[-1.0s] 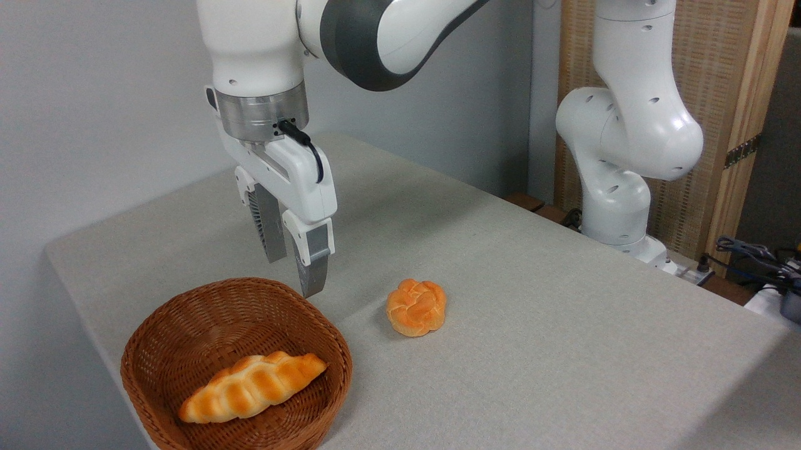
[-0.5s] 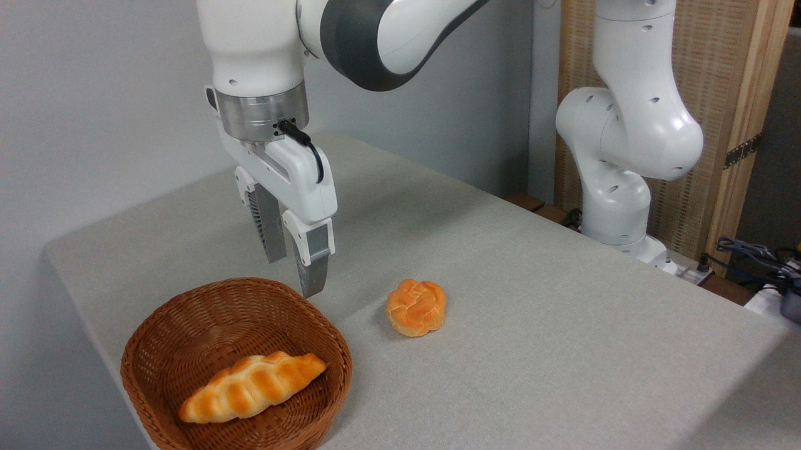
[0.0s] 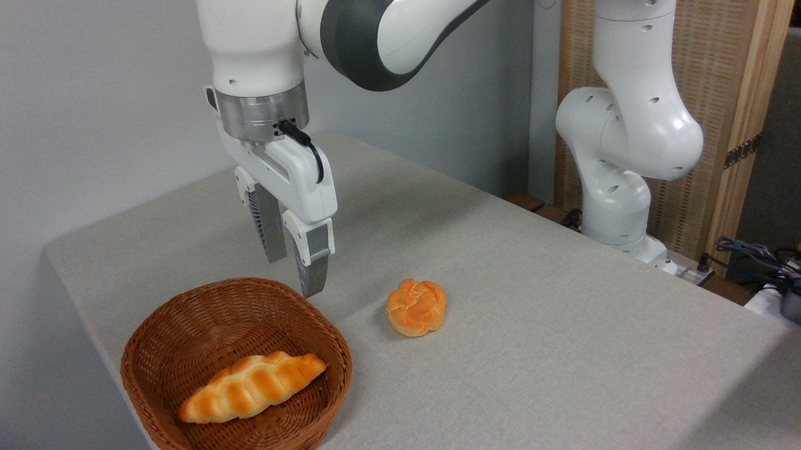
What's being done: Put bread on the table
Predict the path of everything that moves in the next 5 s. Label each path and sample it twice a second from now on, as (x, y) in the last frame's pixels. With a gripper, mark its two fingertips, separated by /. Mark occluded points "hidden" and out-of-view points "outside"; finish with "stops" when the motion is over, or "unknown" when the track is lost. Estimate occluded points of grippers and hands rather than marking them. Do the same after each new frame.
robot gripper: (277, 260)/(313, 295) (277, 260)/(313, 295) (277, 259)/(313, 294) (279, 258)/(315, 293) (280, 257)/(319, 292) (258, 269)/(300, 304) (221, 310)/(274, 343) (221, 344)/(280, 370) (234, 369)/(292, 392) (240, 375)/(295, 401) (245, 381)/(298, 410)

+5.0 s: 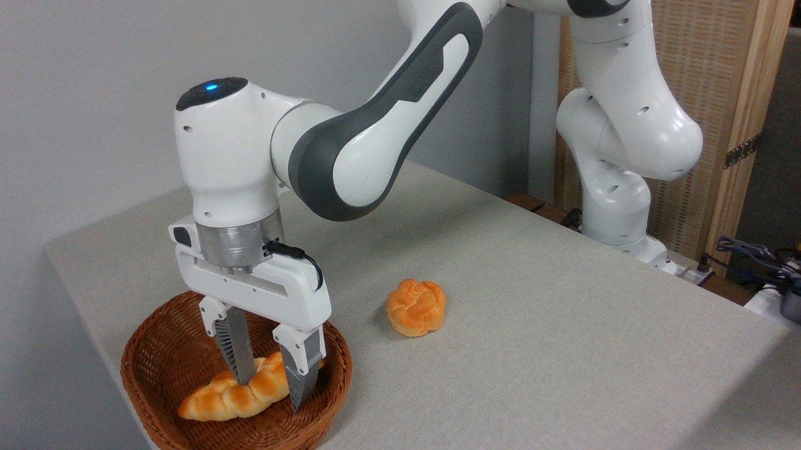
long golden croissant bread: (250, 386) (249, 386) (249, 387) (247, 386) (241, 380) (235, 374) (232, 353) (257, 307) (311, 255) (351, 230) (358, 234)
robot gripper: (245, 381)/(298, 410) (245, 381)/(294, 406) (250, 384)/(278, 399) (248, 384)/(274, 396) (238, 374)/(263, 387) (228, 364)/(253, 378) (223, 341)/(249, 354) (249, 293)/(274, 306) (302, 244)/(325, 256) (329, 222)/(354, 236) (309, 226)/(340, 247)

